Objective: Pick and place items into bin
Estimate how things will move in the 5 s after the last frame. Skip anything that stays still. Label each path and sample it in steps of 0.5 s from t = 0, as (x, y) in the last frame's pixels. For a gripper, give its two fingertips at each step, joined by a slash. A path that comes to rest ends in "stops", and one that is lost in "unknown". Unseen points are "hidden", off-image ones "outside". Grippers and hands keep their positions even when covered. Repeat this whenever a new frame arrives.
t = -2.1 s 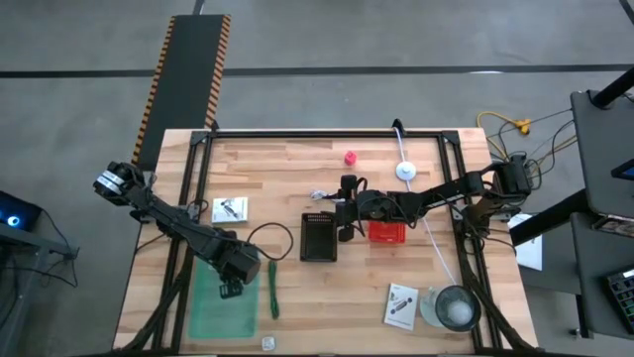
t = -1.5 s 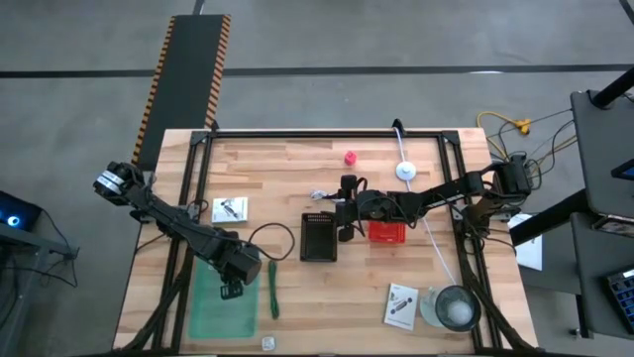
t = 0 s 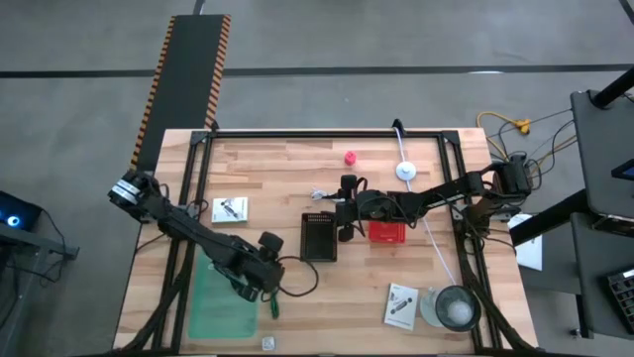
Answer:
black bundled cable: (226, 276) (222, 275) (218, 275) (213, 275) hidden hidden hidden hidden hidden hidden (242, 270)
robot's left gripper: (277, 266)/(272, 277) (275, 267)/(268, 276) (278, 271)/(269, 278) (281, 273)/(272, 280) (282, 273)/(273, 279) (282, 269)/(273, 276) (282, 275)/(273, 281) (280, 278)/(270, 283) stops

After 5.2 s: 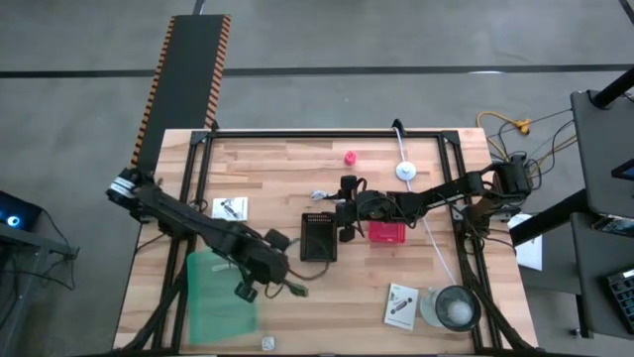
green bundled cable: (280, 283) (249, 266) (228, 269) (224, 272) stops
white bundled cable: (326, 196) (326, 196) (326, 196) (326, 196) (326, 196) (326, 196) (327, 196) (328, 195) (328, 195) (321, 199) (301, 207)
robot's left gripper: (275, 275)/(275, 276) (238, 264)/(238, 265) (216, 269)/(216, 270) (212, 266)/(213, 267) (231, 237)/(232, 247) (279, 198)/(278, 207) (305, 187)/(306, 194) (316, 189)/(316, 196) (316, 189)/(316, 196) (314, 191)/(314, 191) (299, 185)/(299, 185)
robot's right gripper: (322, 211)/(322, 199) (322, 211)/(322, 199) (322, 211)/(322, 199) (322, 211)/(322, 199) (321, 211)/(322, 199) (323, 212)/(323, 200) (332, 202)/(334, 191) stops

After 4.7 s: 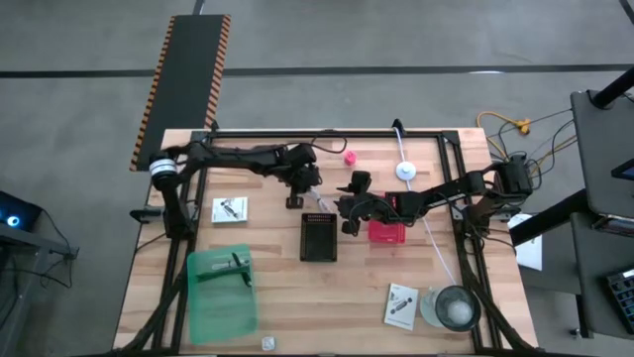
white bundled cable: (318, 198) (289, 212) (262, 238) (242, 280) (231, 297) stops
robot's left gripper: (310, 188)/(310, 188) (285, 186)/(285, 186) (250, 227)/(250, 227) (229, 268)/(229, 268) (219, 284)/(219, 285) (224, 266)/(225, 273) (252, 210)/(253, 218) (251, 182)/(252, 189) (239, 179)/(240, 185) (231, 188)/(231, 194) (230, 197)/(229, 203)
robot's right gripper: (334, 200)/(336, 189) (334, 200)/(336, 189) (334, 200)/(336, 189) (334, 200)/(336, 189) (334, 200)/(336, 189) (334, 200)/(336, 189) (332, 200)/(335, 189) (329, 197)/(332, 186) (335, 190)/(338, 179) stops

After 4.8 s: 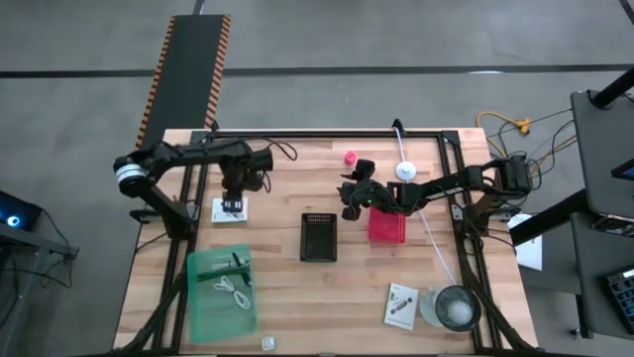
small white product box: (230, 209) (230, 209) (230, 208) (230, 208) (230, 209) (232, 211) (236, 203) (249, 181) (283, 169) (297, 164) (310, 160)
robot's left gripper: (231, 193)/(231, 198) (231, 197)/(231, 203) (231, 198)/(230, 204) (232, 193)/(231, 199) (230, 196)/(229, 202) (233, 202)/(233, 203) (239, 196)/(239, 196) (245, 164)/(245, 164) (278, 154)/(278, 154) (291, 144)/(291, 144) (310, 143)/(310, 143)
robot's right gripper: (338, 187)/(341, 177) (338, 187)/(341, 177) (338, 187)/(341, 177) (338, 187)/(341, 177) (338, 187)/(341, 177) (338, 187)/(341, 177) (338, 187)/(341, 177) (337, 185)/(340, 176) (328, 179)/(334, 169) (323, 174)/(333, 160) (318, 172)/(328, 157)

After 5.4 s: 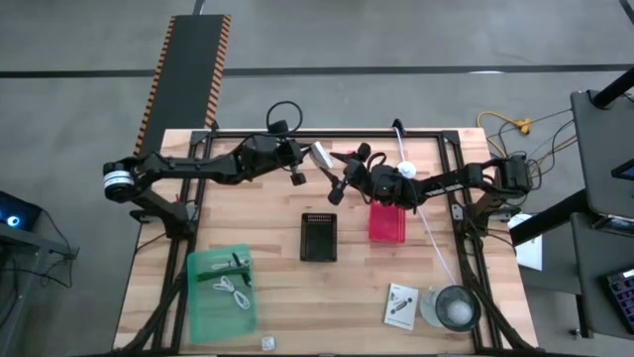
small white product box: (321, 157) (329, 161) (326, 171) (322, 201) (322, 221) (324, 228) (321, 226) (321, 224) (321, 225) (320, 243) (320, 243)
robot's left gripper: (312, 144)/(312, 144) (315, 147)/(316, 148) (306, 149)/(308, 157) (288, 149)/(291, 158) (283, 156)/(287, 165) stops
robot's right gripper: (321, 166)/(329, 154) (324, 160)/(326, 157) (324, 166)/(324, 165) (319, 200)/(320, 199) (322, 222)/(322, 221) (324, 229)/(324, 228) (321, 229)/(321, 228) (322, 228)/(321, 221) (321, 228)/(320, 219) (318, 233)/(317, 224) (327, 241)/(325, 231)

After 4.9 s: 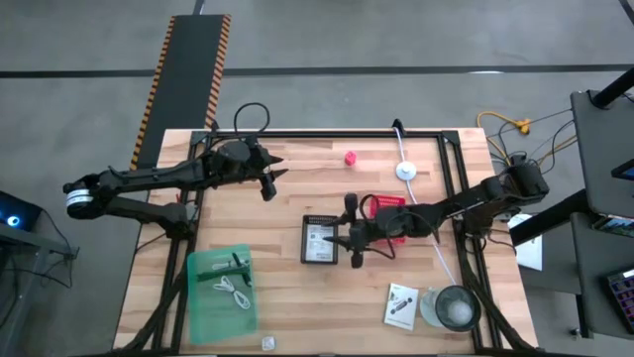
larger white product box: (401, 306) (401, 306) (401, 306) (401, 307) (403, 307) (404, 307) (394, 312) (379, 304) (367, 291) (349, 269) (332, 250)
robot's right gripper: (323, 237)/(322, 227) (356, 262)/(351, 254) (394, 280)/(389, 274) (394, 294)/(391, 291) (392, 295)/(388, 292) (394, 300)/(388, 294) (386, 299)/(383, 296) (374, 289)/(374, 289) (359, 276)/(359, 276) (340, 253)/(340, 253) (325, 237)/(325, 237)

